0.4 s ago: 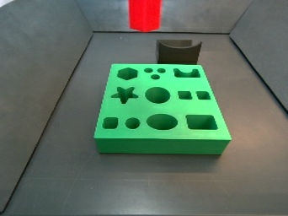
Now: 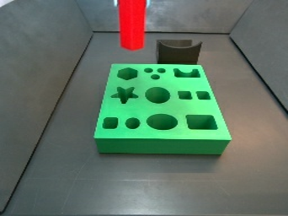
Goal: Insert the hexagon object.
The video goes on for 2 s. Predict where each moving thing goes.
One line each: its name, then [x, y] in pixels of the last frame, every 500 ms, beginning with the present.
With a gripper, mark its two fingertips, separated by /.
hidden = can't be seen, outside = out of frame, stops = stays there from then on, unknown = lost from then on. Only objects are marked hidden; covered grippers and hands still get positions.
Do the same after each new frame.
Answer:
red hexagonal peg: [132, 19] [121, 41] [128, 51] [129, 52] [129, 67]
robot gripper: [116, 6]/[147, 7] [108, 34]/[134, 34] [116, 43]/[140, 44] [117, 45]/[141, 46] [117, 62]/[140, 63]

